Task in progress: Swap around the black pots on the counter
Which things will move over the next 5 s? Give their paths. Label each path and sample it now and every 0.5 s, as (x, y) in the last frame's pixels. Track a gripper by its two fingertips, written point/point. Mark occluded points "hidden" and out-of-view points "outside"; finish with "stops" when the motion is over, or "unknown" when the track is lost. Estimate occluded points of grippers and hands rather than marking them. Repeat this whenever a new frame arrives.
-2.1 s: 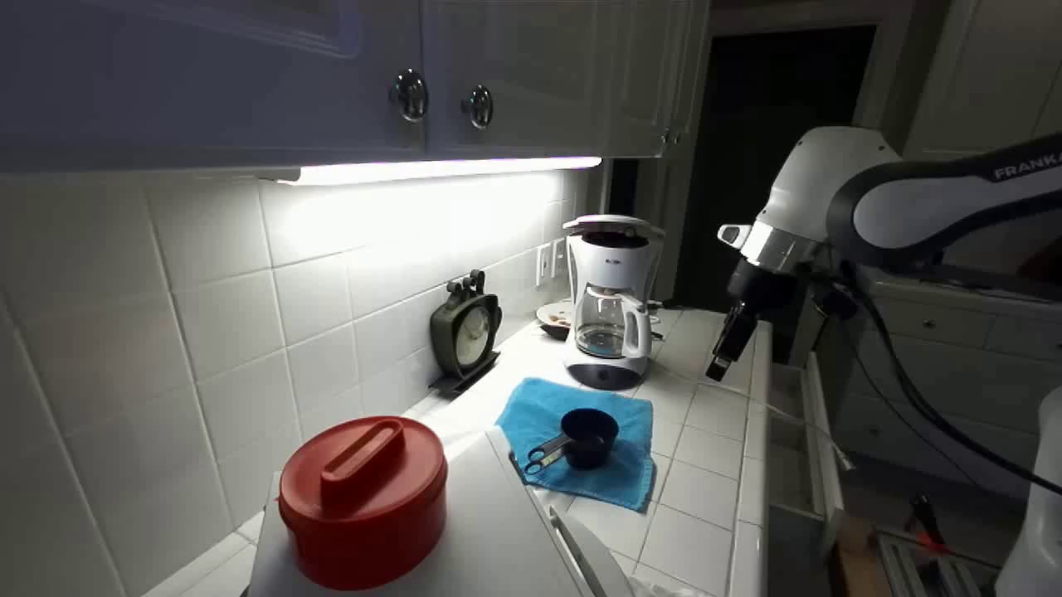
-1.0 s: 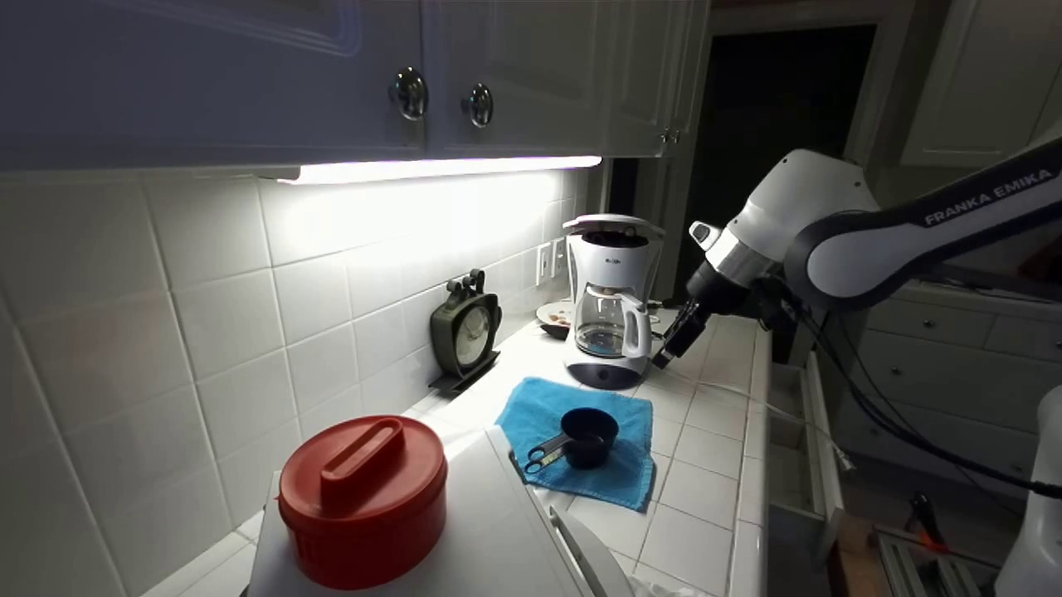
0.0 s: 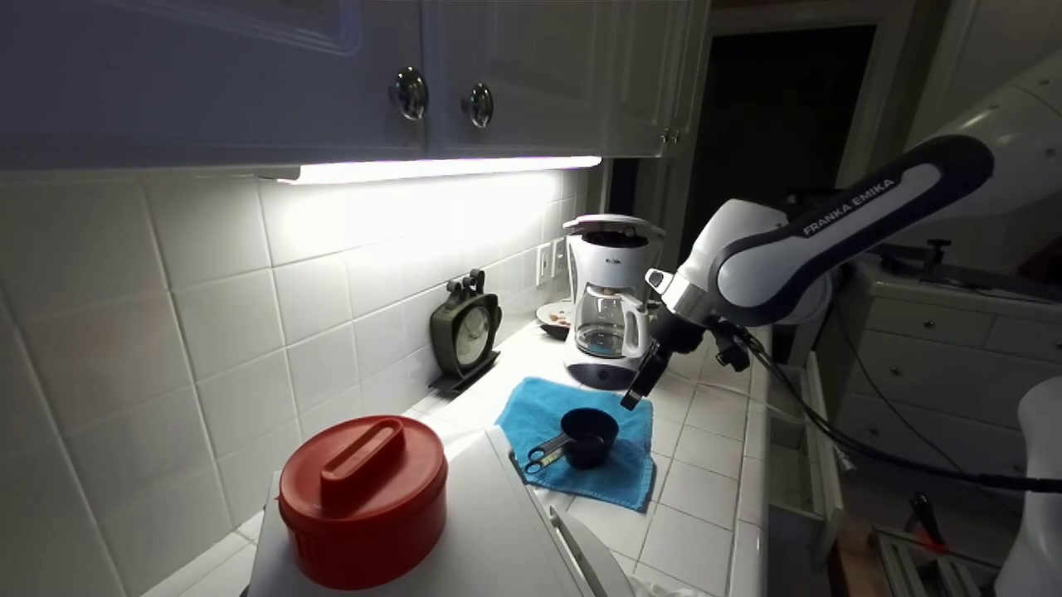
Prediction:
large black measuring cup with grey handle: (582, 438) (582, 438) (582, 438) (582, 436) (580, 429) (578, 420) (578, 410) (588, 399) (595, 402) (601, 406) (605, 409)
gripper: (636, 384)/(627, 406) (622, 390)/(614, 411) (605, 399)/(601, 412) (598, 414)/(598, 416) (595, 410)/(595, 411) (593, 403)/(592, 403) (595, 397)/(595, 397) (608, 386)/(608, 386) (618, 388)/(617, 389) (626, 392)/(622, 393) (621, 378)/(604, 386)

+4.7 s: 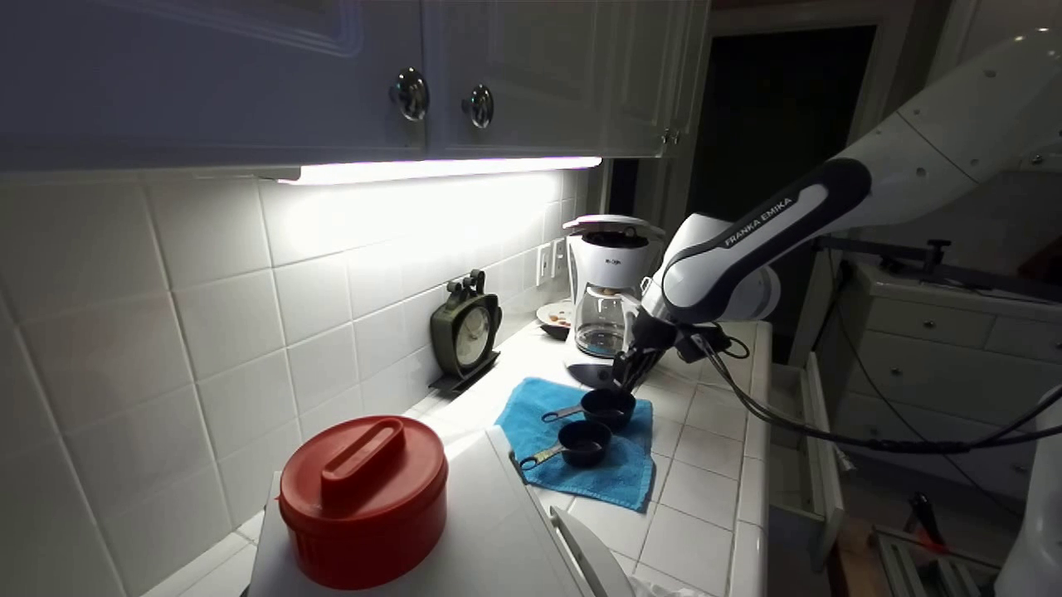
gripper: (626, 389)/(616, 394) (616, 369)/(595, 379) (602, 387)/(594, 407) (601, 401)/(604, 429) (604, 408)/(609, 439) (600, 409)/(605, 440) (588, 402)/(591, 434) (578, 417)/(579, 436) (576, 425)/(576, 426) (585, 407)/(585, 408) (585, 402)/(584, 406)

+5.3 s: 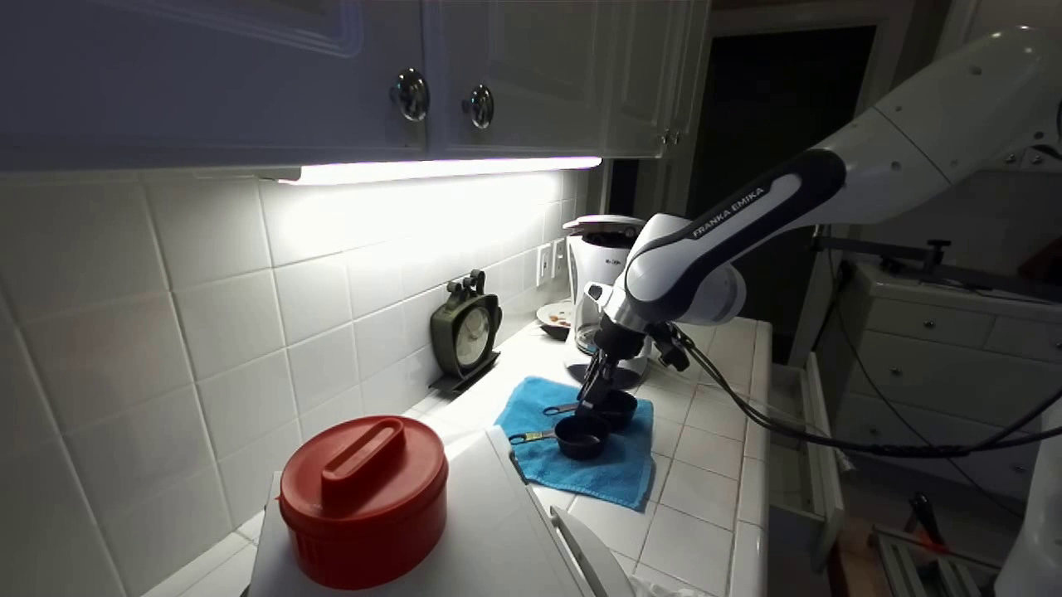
gripper: (583, 401)/(581, 414) (580, 412)/(579, 427) (580, 417)/(580, 431) (580, 404)/(581, 430) (578, 415)/(579, 435) (579, 428)/(579, 443) (573, 418)/(575, 444) (570, 424)/(573, 445) (568, 424)/(571, 444) (566, 435)/(572, 453) (572, 446)/(573, 448)

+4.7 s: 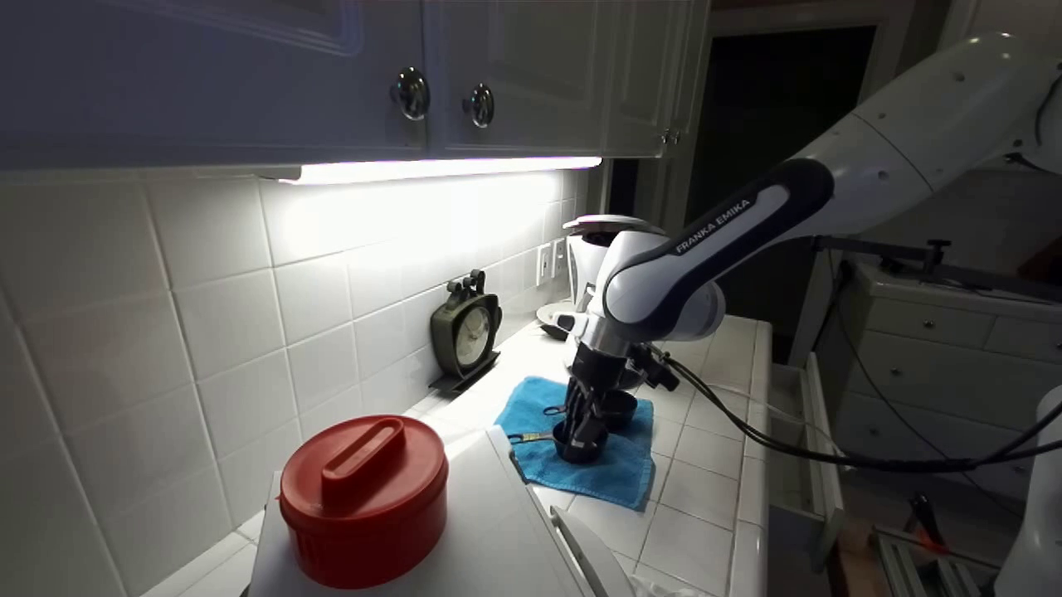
small black measuring cup with yellow handle: (573, 439) (566, 436) (562, 426) (558, 409) (577, 395) (603, 391) (615, 390) (613, 392) (611, 393) (609, 396) (606, 402)
gripper: (567, 443)/(572, 456) (573, 443)/(573, 444) (571, 433)/(571, 434) (564, 405)/(565, 406) (577, 386)/(577, 388) (604, 387)/(604, 389) (619, 387)/(619, 388) (618, 381)/(618, 383) (611, 390)/(610, 392) (608, 394)/(608, 395) (607, 390)/(606, 400)

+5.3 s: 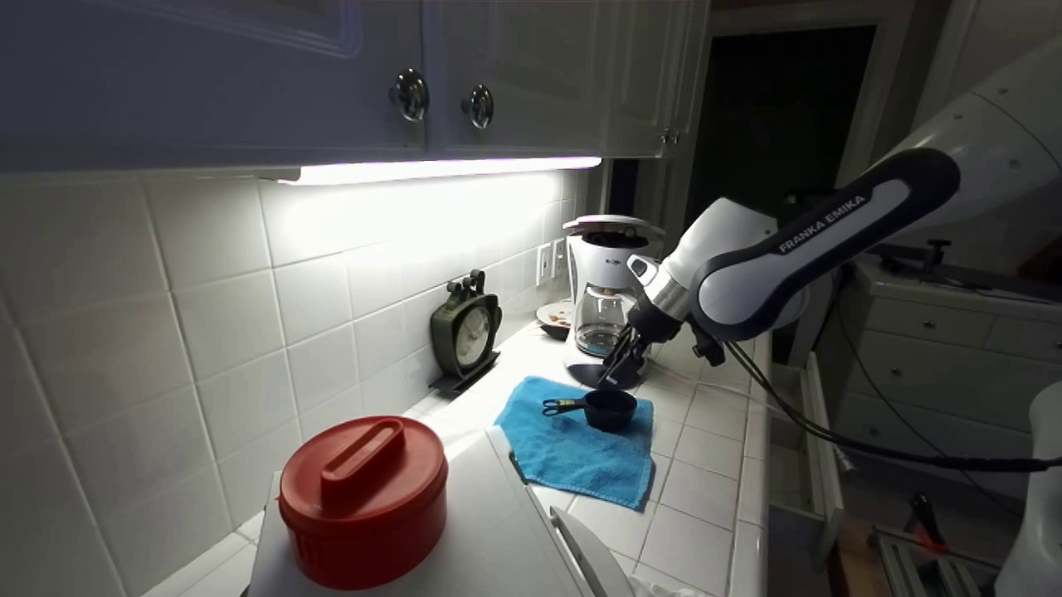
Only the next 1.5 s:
gripper: (607, 367)/(603, 387) (623, 356)/(614, 378) (639, 344)/(627, 364) (643, 339)/(629, 359)

